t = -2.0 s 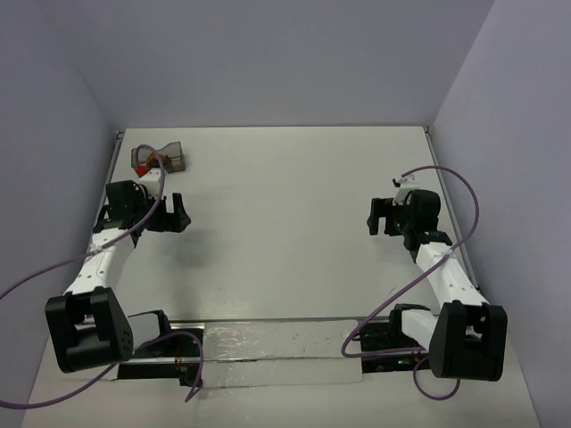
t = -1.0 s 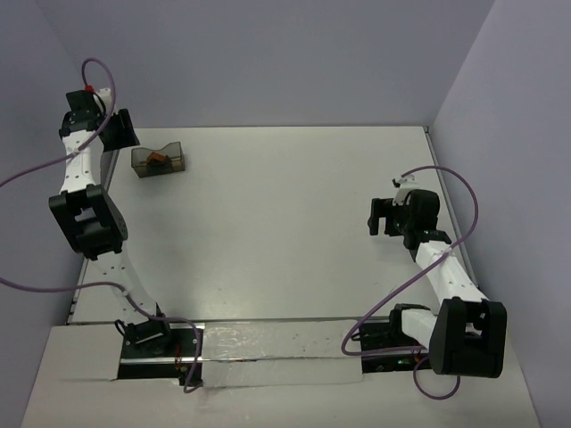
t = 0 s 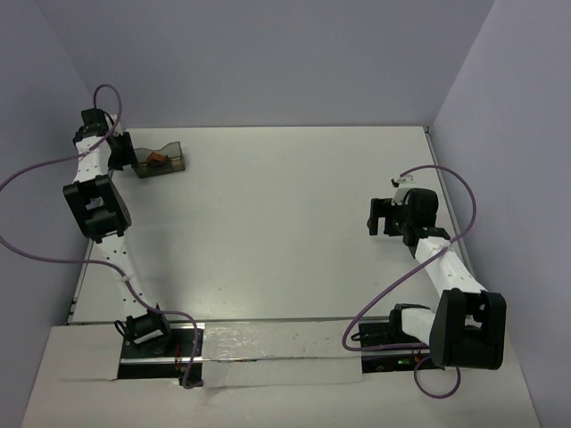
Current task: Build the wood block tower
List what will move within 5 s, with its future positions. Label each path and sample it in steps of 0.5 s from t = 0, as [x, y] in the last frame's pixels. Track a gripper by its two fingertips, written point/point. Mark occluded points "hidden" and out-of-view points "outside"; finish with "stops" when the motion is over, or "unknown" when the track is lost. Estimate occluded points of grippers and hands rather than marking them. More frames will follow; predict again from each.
smoky transparent plastic bin: [158, 160] [158, 160] [155, 158] [164, 169] [206, 189] [224, 197] [237, 203] [254, 206] [253, 202] [247, 197] [241, 191]
light wood cube with dark mark: [178, 164] [178, 164] [174, 161] [183, 171] [226, 190] hidden hidden hidden [302, 246] stops
red-brown triangular block: [156, 159] [156, 159] [153, 158] [156, 168] [211, 189] hidden hidden hidden hidden hidden hidden
robot's left gripper: [124, 169]/[137, 165] [126, 163]/[137, 159] [134, 164]/[134, 164] [139, 174]/[139, 174] [187, 184]/[187, 184] [208, 177]/[208, 177] [238, 186]/[238, 186] [259, 191]/[259, 191] [252, 183]/[252, 183] [247, 178]/[247, 178] [249, 170]/[249, 170]

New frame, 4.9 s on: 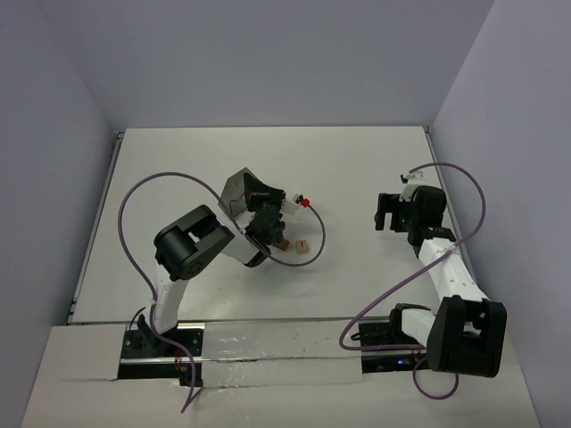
smoky transparent plastic bin: [241, 193] [241, 185] [202, 146] [164, 144] [144, 147] [130, 130] [132, 141] [129, 146] [129, 146] hidden [129, 146]
robot's left gripper: [247, 173]/[247, 173] [258, 165]/[258, 165] [192, 136]/[192, 136] [121, 126]/[121, 126] [123, 167]/[123, 167] [116, 154]/[116, 154] [118, 163]/[119, 161] [122, 163]/[122, 159] [114, 154]/[120, 132] [136, 132]/[161, 126] [217, 178]/[230, 193]
robot's right gripper: [376, 217]/[405, 216] [375, 217]/[403, 216] [374, 218]/[402, 217] [373, 219]/[401, 219] [373, 221]/[401, 221] [373, 222]/[401, 223] [374, 223]/[402, 223] [374, 222]/[402, 223] [375, 221]/[403, 221] [373, 217]/[401, 215] [366, 225]/[392, 219]

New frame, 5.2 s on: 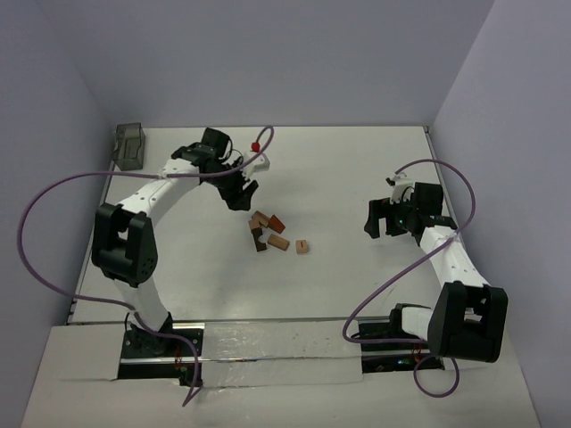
light wood cube: [254, 226] hidden hidden hidden hidden [267, 193] [262, 219] [257, 236] [259, 210] [263, 215] [263, 215]
tan rectangular wood block: [260, 218] [260, 218] [261, 218] [262, 218] [262, 217] [262, 217] [260, 233] [258, 255] stops
dark wood arch block: [259, 240] [259, 240] [260, 240] [260, 240] [260, 240] [260, 240] [264, 252] [268, 268] stops
robot's left gripper: [242, 193]/[249, 208] [248, 215]/[252, 230] [250, 218]/[253, 231] [253, 222]/[255, 229] [257, 199]/[259, 207] [265, 190]/[268, 197] [255, 221]/[257, 228] [253, 228]/[254, 236] [258, 209]/[258, 216] [261, 209]/[262, 218] [262, 206]/[263, 220]

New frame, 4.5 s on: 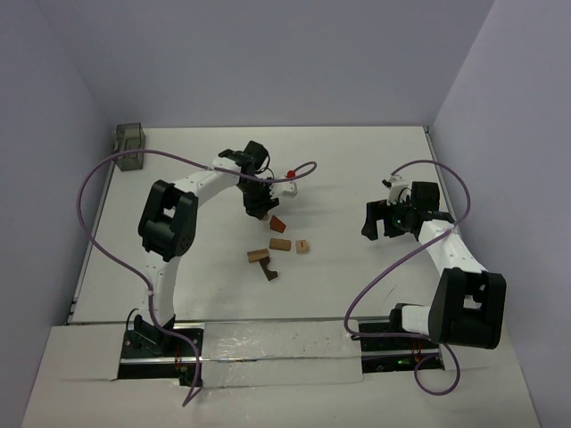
light wood cube with dark mark: [302, 246] [302, 246] [302, 246] [302, 246] [302, 246] [302, 246] [302, 246] [302, 246] [298, 236] [287, 211] [278, 213]
red-brown triangular block: [277, 225] [277, 225] [277, 225] [277, 225] hidden [260, 237] stops
robot's left gripper: [261, 209]/[262, 219] [263, 204]/[263, 218] [279, 208]/[278, 220] [280, 219]/[280, 227] [269, 248]/[269, 253] [287, 226]/[288, 241] [300, 234]/[301, 250] [301, 235]/[302, 251] [300, 242]/[300, 250] [287, 208]/[287, 216] [276, 209]/[277, 217]

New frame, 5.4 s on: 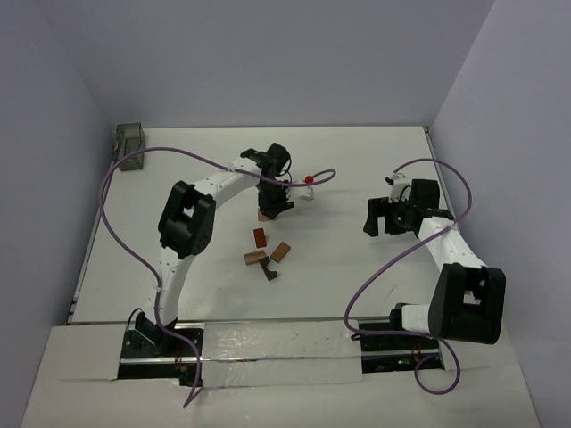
tan rectangular wood block: [254, 258] [254, 258] [254, 258] [254, 258] [254, 258] hidden [252, 257] [250, 211] [263, 194] [267, 203] [266, 206]
robot's left gripper: [273, 211]/[273, 219] [271, 212]/[272, 224] [274, 194]/[275, 218] [237, 191]/[248, 214] [241, 232]/[249, 248] [249, 241]/[257, 258] [253, 252]/[256, 259] [249, 199]/[250, 207] [263, 192]/[264, 199] [267, 199]/[267, 206] [267, 203]/[267, 210]
robot's right gripper: [365, 229]/[390, 225] [364, 229]/[389, 225] [364, 229]/[389, 225] [358, 227]/[383, 221] [351, 229]/[376, 219] [353, 229]/[379, 219] [354, 230]/[379, 220] stops

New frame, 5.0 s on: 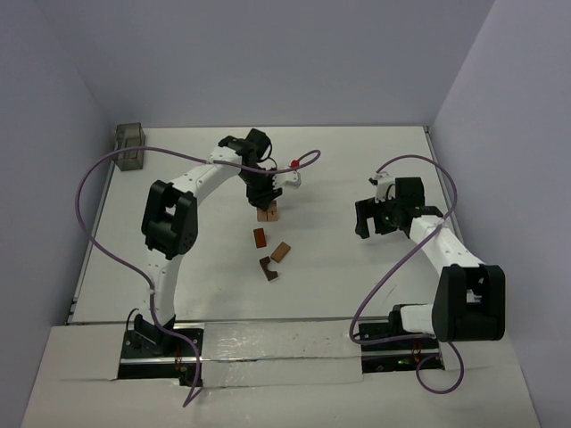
robot's left gripper: [267, 203]/[267, 210] [267, 206]/[267, 213] [267, 207]/[267, 214] [268, 207]/[268, 214] [268, 208]/[268, 216] [266, 206]/[267, 224] [258, 166]/[261, 194] [213, 191]/[226, 212] [178, 186]/[203, 198] [171, 189]/[197, 196] [169, 190]/[196, 196]
robot's right gripper: [356, 231]/[382, 223] [356, 232]/[381, 224] [356, 232]/[381, 225] [356, 232]/[381, 225] [356, 232]/[381, 225] [356, 232]/[381, 225] [349, 235]/[371, 223] [314, 242]/[327, 218] [277, 275]/[287, 257] [261, 271]/[270, 260] [256, 271]/[264, 264]

